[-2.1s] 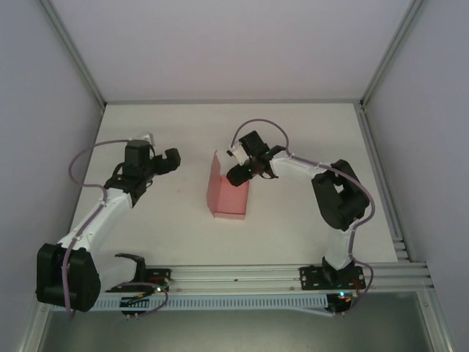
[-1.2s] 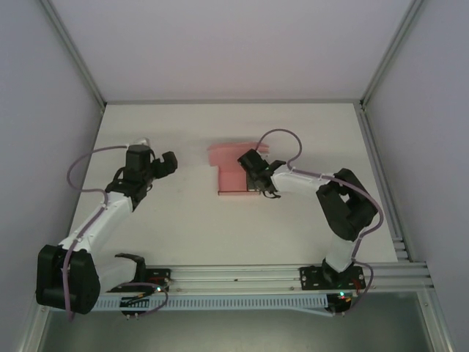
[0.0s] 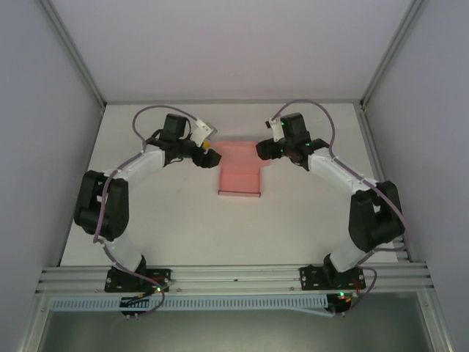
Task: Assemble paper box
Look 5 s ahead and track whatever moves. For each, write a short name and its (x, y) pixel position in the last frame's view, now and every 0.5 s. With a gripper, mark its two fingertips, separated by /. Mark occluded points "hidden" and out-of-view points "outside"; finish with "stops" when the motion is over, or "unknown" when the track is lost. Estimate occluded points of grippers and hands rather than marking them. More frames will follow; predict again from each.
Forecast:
pink paper box: (240, 169) (242, 168) (240, 168) (238, 167) (237, 167) (236, 177) (234, 179) (231, 180) stops
robot's left gripper: (211, 145)/(222, 155) (221, 153)/(222, 153) (221, 141)/(221, 141) (219, 140)/(219, 140) (218, 151)/(218, 151) (207, 165)/(227, 168) (186, 161)/(210, 160) (198, 167)/(217, 159) (206, 173)/(219, 165) (209, 175)/(217, 170) (209, 175)/(216, 172)
robot's right gripper: (259, 146)/(275, 139) (262, 151)/(262, 151) (259, 149)/(260, 149) (256, 145)/(256, 145) (254, 154)/(254, 154) (255, 163)/(255, 163) (255, 166)/(255, 165) (250, 170)/(250, 170) (250, 180)/(253, 179) (247, 195)/(269, 187) (245, 172)/(269, 172)

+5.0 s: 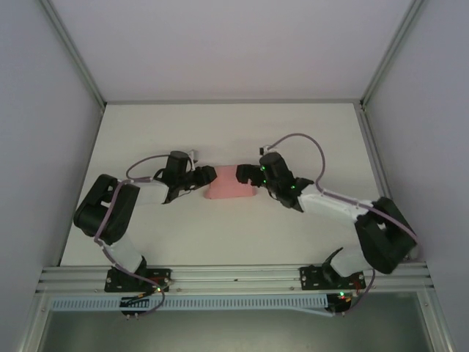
pink paper box: (231, 182) (232, 183) (231, 184) (229, 184) (229, 183) (233, 180) (249, 177) (254, 176) (255, 176) (243, 181) (237, 192)
robot's left gripper: (209, 175)/(216, 172) (210, 176)/(216, 173) (210, 176)/(213, 174) (210, 177)/(212, 175) (210, 177)/(212, 175) (204, 158)/(218, 155) (234, 166)/(249, 192) (231, 166)/(242, 189) (236, 173)/(241, 185) (226, 180)/(230, 191) (223, 189)/(225, 199)
robot's right gripper: (240, 167)/(262, 168) (242, 176)/(251, 177) (245, 172)/(265, 178) (243, 177)/(258, 187) (239, 173)/(243, 178) (244, 169)/(247, 174) (259, 165)/(263, 173) (262, 168)/(265, 177) (262, 168)/(266, 178) (290, 139)/(304, 155) (274, 158)/(291, 156)

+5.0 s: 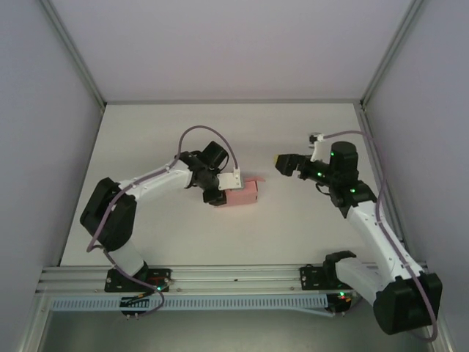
robot's left gripper: (223, 189)/(225, 199) (226, 187)/(228, 196) (226, 186)/(228, 196) (226, 186)/(228, 196) (227, 185)/(229, 195) (227, 182)/(230, 195) (225, 164)/(234, 189) (211, 173)/(218, 181) (215, 177)/(215, 177) stops
robot's right gripper: (275, 157)/(291, 156) (257, 180)/(266, 174) (258, 178)/(266, 171) (258, 177)/(258, 177) (258, 177)/(258, 177) (259, 179)/(259, 179) (258, 178)/(258, 178) (256, 179)/(256, 179) stops

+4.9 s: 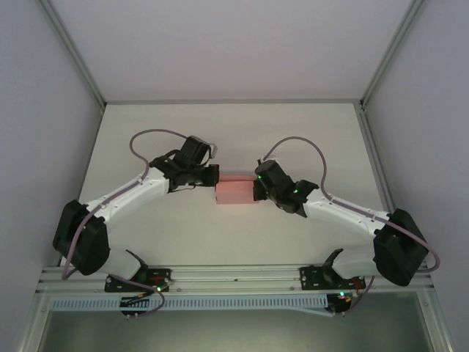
robot's left gripper: (217, 176)/(217, 176) (218, 174)/(218, 174) (215, 184)/(219, 185) (218, 184)/(219, 184) (222, 187)/(222, 187) (219, 192)/(224, 194) (207, 178)/(225, 180) (215, 188)/(226, 188) (224, 184)/(224, 184) (216, 183)/(228, 184) (187, 149)/(212, 151)
robot's right gripper: (257, 182)/(257, 182) (257, 183)/(258, 183) (257, 186)/(257, 186) (256, 189)/(260, 188) (260, 171)/(277, 172) (260, 183)/(269, 185) (260, 184)/(267, 186) (260, 185)/(267, 187) (262, 184)/(265, 184) (262, 182)/(267, 183) (251, 171)/(276, 166)

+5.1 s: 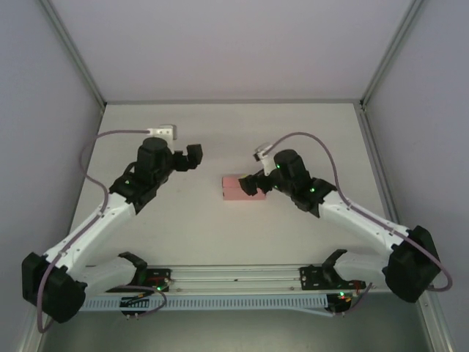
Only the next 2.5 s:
pink paper box: (244, 187) (245, 185) (246, 180) (242, 167) stops
robot's left gripper: (168, 145)/(195, 143) (157, 160)/(185, 157) (157, 160)/(185, 157) (157, 160)/(185, 157) (157, 161)/(185, 157) (146, 161)/(175, 157)
robot's right gripper: (241, 176)/(262, 160) (238, 192)/(240, 168) (244, 185)/(244, 177) (241, 168)/(240, 160) (245, 184)/(244, 161) (284, 154)/(309, 141)

